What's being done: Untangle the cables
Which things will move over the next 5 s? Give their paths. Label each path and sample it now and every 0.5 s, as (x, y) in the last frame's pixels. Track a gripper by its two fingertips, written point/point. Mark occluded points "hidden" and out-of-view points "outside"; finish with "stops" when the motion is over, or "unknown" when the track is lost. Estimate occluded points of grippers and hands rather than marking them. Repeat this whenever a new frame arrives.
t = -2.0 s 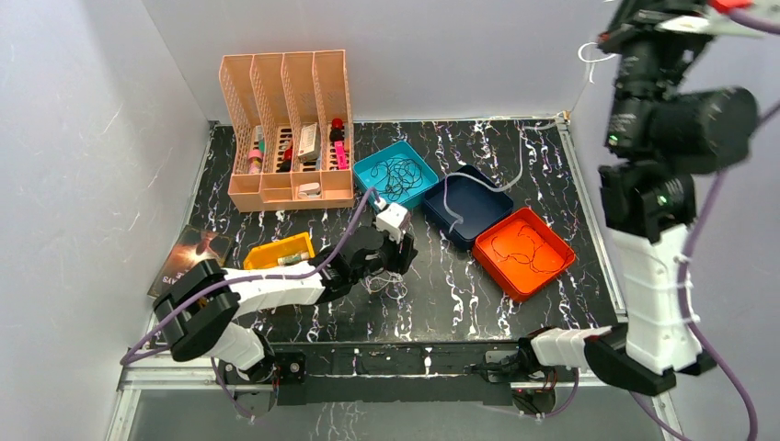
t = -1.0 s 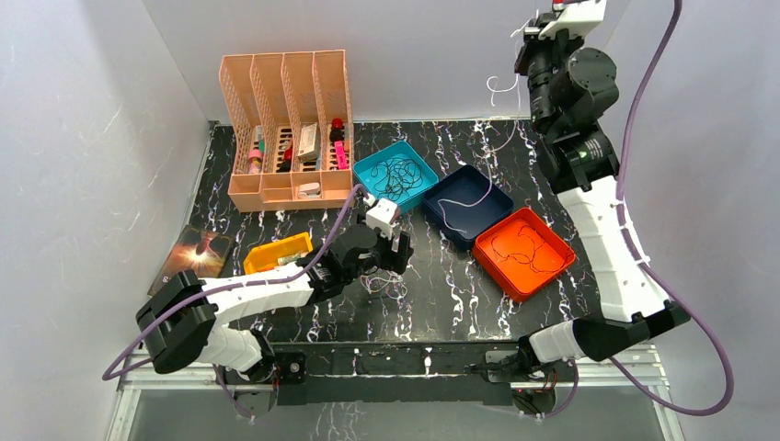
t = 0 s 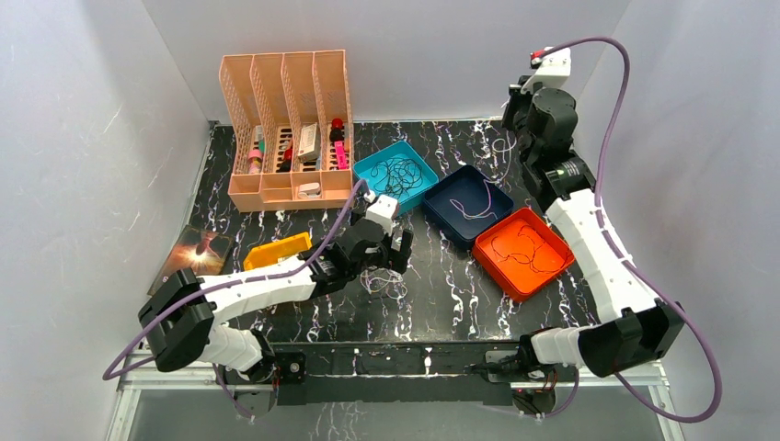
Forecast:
white cable: (486, 182) (479, 189) (472, 197) (469, 201) (469, 203) (467, 209) (464, 210) (464, 206) stops
robot's left gripper: (377, 236)/(410, 250) (366, 242)/(401, 254) (362, 244)/(397, 257) (358, 247)/(393, 260) stops
robot's right gripper: (515, 94)/(515, 94) (497, 114)/(497, 114) (480, 149)/(480, 149) (468, 165)/(468, 165) (464, 178)/(464, 178) (457, 202)/(457, 202) (462, 204)/(465, 205) (465, 183)/(483, 185) (471, 174)/(498, 180) (468, 185)/(491, 191) (453, 204)/(464, 205)

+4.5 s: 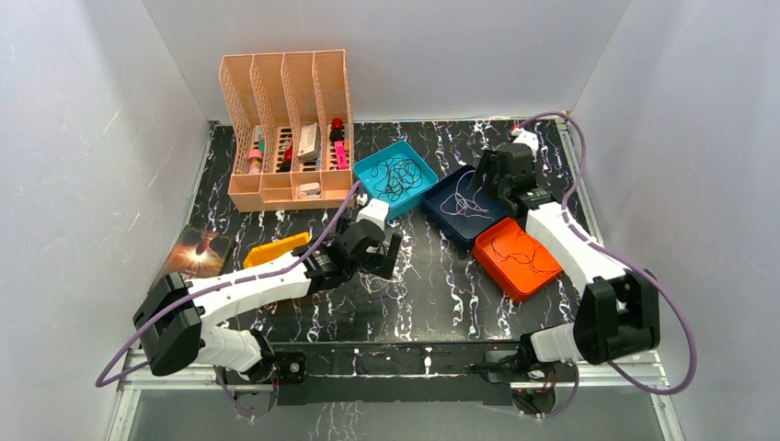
robot's left gripper: (355, 246)/(391, 259) (356, 246)/(391, 259) (355, 246)/(391, 259) (354, 245)/(390, 258) (354, 245)/(389, 257) (354, 244)/(390, 256) (354, 244)/(390, 256) (349, 244)/(385, 255) (348, 249)/(384, 260) (344, 260)/(370, 264) (356, 266)/(370, 268)
robot's right gripper: (473, 180)/(498, 188) (454, 202)/(466, 204) (453, 201)/(464, 202) (461, 181)/(473, 183) (464, 185)/(478, 188) (474, 188)/(480, 190) (474, 196)/(474, 196) (471, 197)/(480, 199) (474, 181)/(489, 184) (443, 231)/(457, 233) (437, 235)/(451, 236)

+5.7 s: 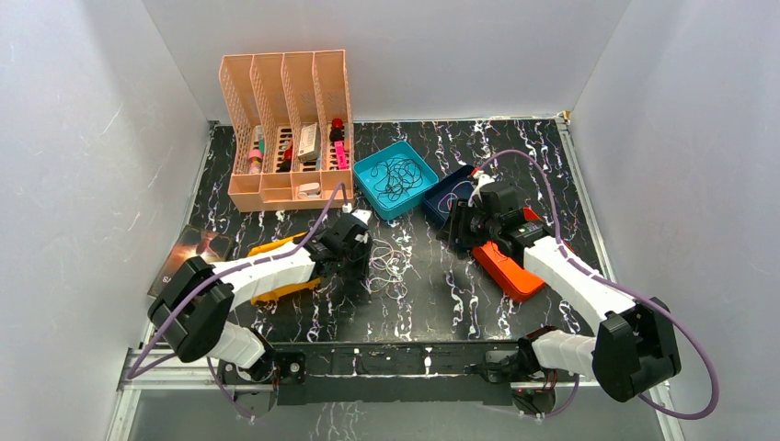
white cable: (385, 263) (386, 253) (387, 249) (386, 243) (391, 234) (393, 219) (391, 188) (388, 167) (391, 161) (399, 170) (406, 190)
white cable: (388, 273) (390, 261) (390, 258) (389, 255) (392, 260) (396, 265) (401, 271) (403, 277) (406, 279) stops
robot's left gripper: (360, 272)/(367, 273) (363, 265)/(364, 266) (372, 234)/(374, 235) (380, 219)/(382, 219) (390, 214)/(391, 214) (394, 207)/(396, 207) (387, 167)/(389, 168) (377, 130)/(379, 131) (375, 109)/(377, 110) (383, 133)/(385, 133) (389, 155)/(390, 156)
robot's right gripper: (437, 235)/(451, 236) (438, 232)/(453, 233) (439, 218)/(458, 216) (408, 243)/(422, 226) (384, 238)/(396, 213) (376, 226)/(381, 217) (394, 251)/(399, 245) (411, 277)/(416, 271) (414, 280)/(423, 271) (419, 252)/(432, 238) (426, 229)/(441, 214)

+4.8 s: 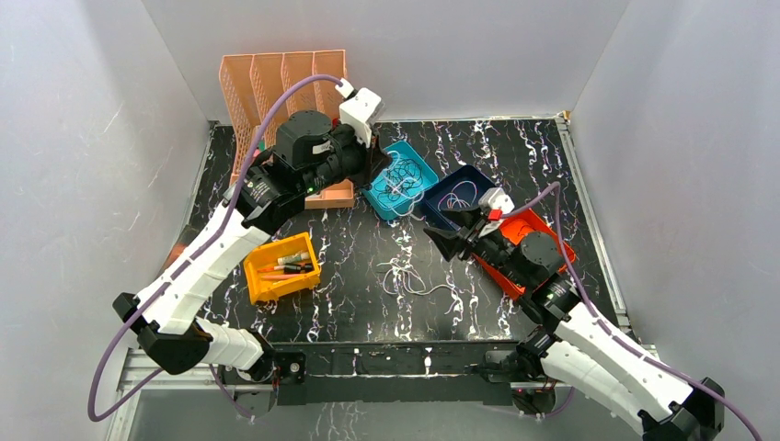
white cable: (401, 185) (409, 199) (413, 202) (415, 197) (417, 192) (423, 191) (451, 194) (469, 197) stops
robot's left gripper: (391, 158)/(392, 159) (403, 181)/(404, 182) (408, 185)/(409, 186) (409, 189)/(410, 190) (409, 188)/(411, 189) (401, 180)/(415, 197) (394, 189)/(412, 206) (385, 203)/(408, 219) (378, 213)/(403, 228) stops
robot's right gripper: (424, 226)/(440, 210) (410, 218)/(426, 192) (394, 213)/(410, 183) (390, 200)/(398, 185) (397, 190)/(397, 190) (410, 183)/(410, 183) (438, 166)/(438, 166) (472, 166)/(472, 166) (467, 151)/(467, 151) stops

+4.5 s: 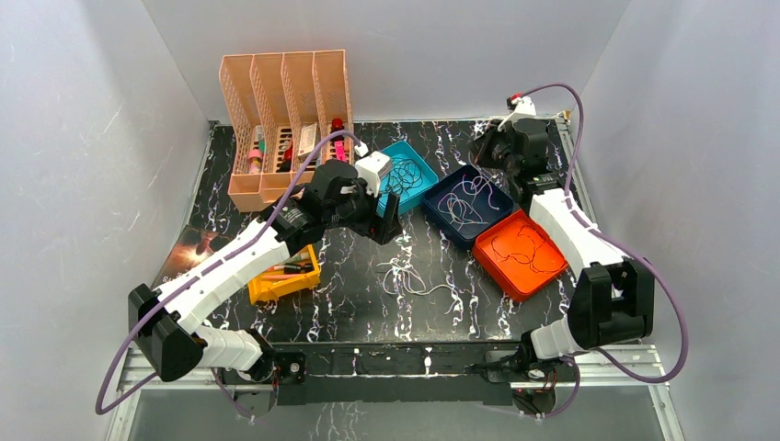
white cable: (473, 192) (471, 197) (469, 201) (468, 209) (467, 213) (466, 217) (466, 217) (467, 215) stops
robot's right gripper: (470, 144)/(470, 144) (466, 147)/(466, 147) (461, 169)/(461, 169) (461, 187)/(461, 187) (460, 205)/(461, 205) (457, 209)/(462, 210) (456, 206)/(467, 208) (458, 200)/(479, 204) (460, 191)/(487, 195) (465, 183)/(494, 186) (472, 186)/(502, 194)

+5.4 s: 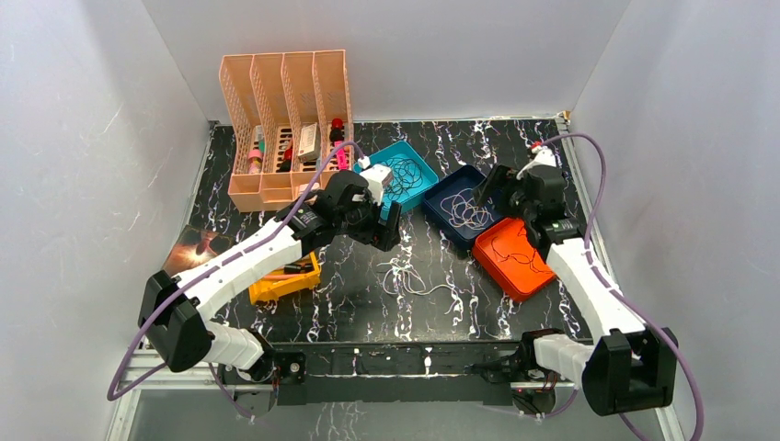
white cable: (411, 281) (411, 281) (411, 281) (411, 281) (414, 281) (419, 280) (413, 270) (408, 258) (403, 250) (398, 247) (395, 247)
robot's left gripper: (371, 227)/(399, 239) (368, 244)/(398, 255) (373, 266)/(400, 278) (392, 279)/(407, 286) (399, 281)/(400, 282) (400, 264)/(402, 265) (400, 248)/(402, 249) (395, 231)/(397, 232) (398, 225)/(399, 226) (405, 218)/(407, 219) (404, 199)/(405, 200)
robot's right gripper: (474, 190)/(503, 199) (472, 204)/(501, 211) (458, 221)/(483, 220) (455, 225)/(478, 224) (455, 226)/(478, 226) (459, 220)/(484, 220) (451, 223)/(473, 218) (429, 235)/(449, 222) (429, 239)/(445, 217) (401, 240)/(413, 218) (391, 225)/(398, 216)

